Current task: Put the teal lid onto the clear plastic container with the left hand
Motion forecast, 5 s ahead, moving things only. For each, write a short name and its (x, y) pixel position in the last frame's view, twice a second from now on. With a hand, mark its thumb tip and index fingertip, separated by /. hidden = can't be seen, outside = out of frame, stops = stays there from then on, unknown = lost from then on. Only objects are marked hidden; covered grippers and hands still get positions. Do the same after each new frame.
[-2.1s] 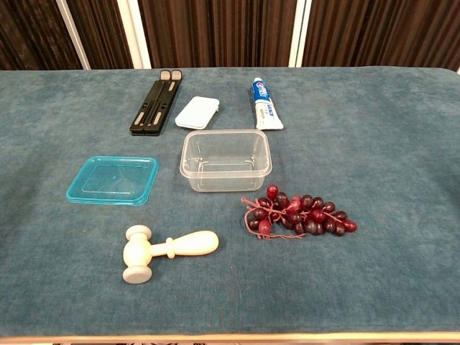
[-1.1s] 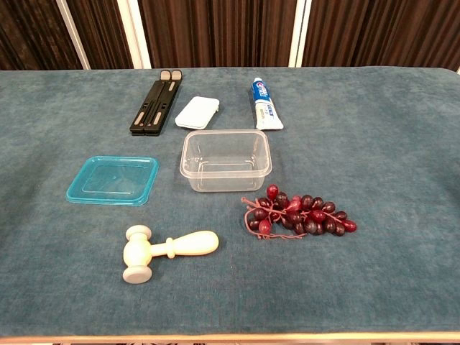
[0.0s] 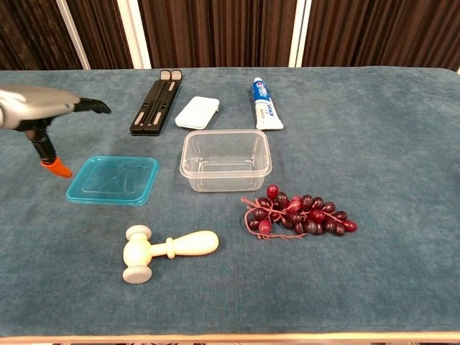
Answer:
teal plastic lid: (113, 180) (113, 180) (113, 180) (113, 180) (113, 180) (114, 180) (114, 179) (110, 173) (117, 145) (146, 98) (203, 121)
left robot hand: (70, 175)/(110, 112) (94, 190)/(133, 129) (96, 201)/(135, 137) (99, 206)/(140, 143) (101, 208)/(142, 147) (103, 209)/(143, 150) (103, 209)/(142, 149) (100, 203)/(137, 145) (107, 174)/(142, 118) (136, 127)/(169, 70) (197, 148)/(222, 94)

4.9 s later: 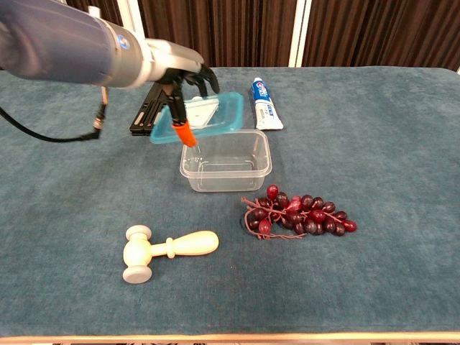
teal plastic lid: (198, 118) (223, 134) (227, 137) (224, 141) (218, 143) (218, 147) (219, 148) (222, 149) (222, 150) stops
left robot hand: (192, 144)/(217, 91) (218, 162)/(241, 107) (224, 167)/(244, 111) (221, 171)/(240, 114) (216, 172)/(235, 116) (216, 178)/(235, 121) (216, 179)/(235, 123) (219, 180)/(237, 124) (219, 181)/(237, 125) (222, 181)/(240, 125) (224, 180)/(241, 125)

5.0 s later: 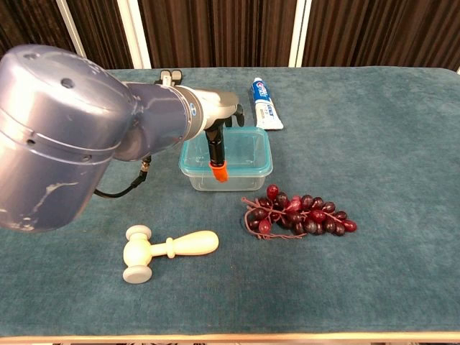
left robot hand: (224, 180)/(241, 125) (224, 180)/(242, 126) (223, 182)/(242, 124) (219, 181)/(242, 119) (201, 165)/(234, 97) (198, 151)/(225, 104) (216, 127)/(214, 122) (209, 142)/(205, 138) (207, 153)/(201, 149) (201, 159)/(196, 155) (200, 165)/(195, 160)

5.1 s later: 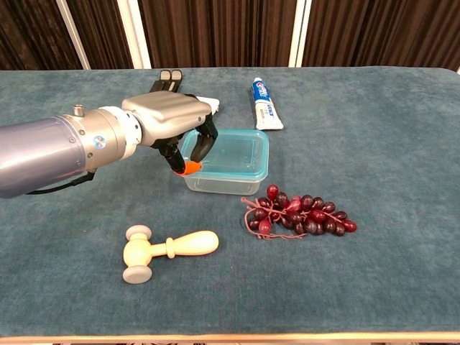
left robot hand: (201, 166)/(195, 161) (202, 160)/(197, 155) (206, 144)/(216, 119) (219, 132)/(244, 92) (255, 109)/(258, 107) (256, 112)/(256, 111) (256, 117)/(257, 116) (258, 127)/(259, 126) (262, 138)/(263, 136) (261, 140)/(263, 138) (261, 142)/(262, 140)

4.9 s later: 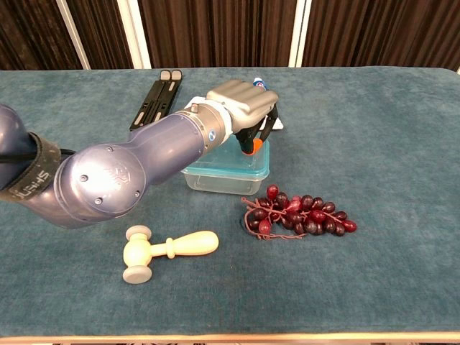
teal plastic lid: (225, 152) (226, 153) (224, 154) (224, 155) (224, 155) (225, 159) (227, 162) (224, 160) (221, 155) stops
left robot hand: (261, 142)/(262, 139) (261, 143)/(262, 142) (269, 135)/(271, 133) (256, 162)/(257, 160) (254, 167)/(255, 166) (255, 176)/(257, 175) (256, 179)/(258, 176) (254, 160)/(260, 153) (252, 113)/(270, 93) (36, 80)/(47, 40) outside

